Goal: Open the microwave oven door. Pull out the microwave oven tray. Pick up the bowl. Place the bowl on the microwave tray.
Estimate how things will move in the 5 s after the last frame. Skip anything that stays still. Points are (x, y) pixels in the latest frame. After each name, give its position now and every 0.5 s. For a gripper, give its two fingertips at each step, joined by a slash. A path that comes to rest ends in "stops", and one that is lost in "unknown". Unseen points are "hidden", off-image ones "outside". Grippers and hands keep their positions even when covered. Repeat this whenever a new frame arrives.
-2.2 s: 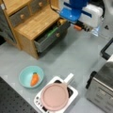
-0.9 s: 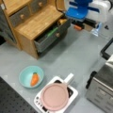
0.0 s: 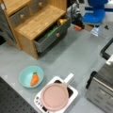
black-framed glass oven door: (108, 55) (108, 55) (108, 55) (108, 55) (108, 55) (108, 55) (108, 55) (106, 55) (103, 54) (97, 54) (93, 56)
gripper: (99, 27)/outside outside outside outside outside outside outside (107, 48)/outside (101, 48)/outside (85, 45)/(99, 44) (81, 46)/(93, 46)

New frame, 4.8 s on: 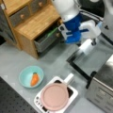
gripper: (81, 45)/(94, 44) (77, 49)/(90, 49) (69, 43)/(82, 40) (75, 46)/(87, 40) (81, 51)/(93, 42) (86, 55)/(97, 45) (93, 61)/(105, 51) (96, 64)/(109, 55) (100, 67)/(111, 57) (102, 69)/outside (106, 70)/outside

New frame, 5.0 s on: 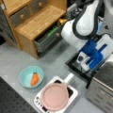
gripper: (106, 70)/outside (107, 69)/outside (111, 66)/outside (111, 66)/(111, 64) (101, 58)/(102, 57) (96, 54)/(97, 53) (96, 54)/(97, 53) (94, 56)/(99, 51) (95, 61)/(107, 51) (98, 64)/(110, 54) (100, 61)/(107, 56)

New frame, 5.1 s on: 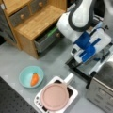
silver oven tray: (108, 65) (110, 67) (110, 67) (110, 67) (110, 67) (110, 67) (110, 67) (110, 67) (111, 68) (110, 67) (108, 64)
gripper: (101, 61)/(106, 57) (103, 59)/(104, 59) (102, 58)/(102, 58) (98, 57)/(102, 54) (96, 60)/(108, 51) (99, 64)/(111, 55) (102, 67)/outside (102, 67)/outside (105, 65)/(111, 61) (107, 63)/(109, 62) (102, 59)/(104, 58)

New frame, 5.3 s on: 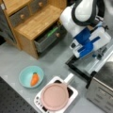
silver oven tray: (107, 63) (104, 61) (103, 60) (103, 60) (103, 61) stops
gripper: (100, 58)/(102, 57) (99, 57)/(101, 56) (98, 57)/(100, 56) (98, 56)/(99, 55) (98, 56)/(100, 55) (93, 58)/(104, 51) (85, 50)/(98, 44) (84, 42)/(99, 43) (75, 37)/(89, 41) (60, 35)/(73, 41) (44, 36)/(55, 43)

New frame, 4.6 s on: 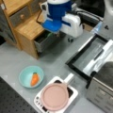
gripper: (57, 35)/(70, 41) (40, 38)/(52, 45) (28, 43)/(41, 50) (19, 46)/(30, 53) (17, 55)/(27, 62) (15, 58)/(25, 66) (14, 62)/(24, 69) (14, 66)/(24, 73) (15, 70)/(26, 76) (16, 72)/(26, 78) (18, 74)/(24, 77)

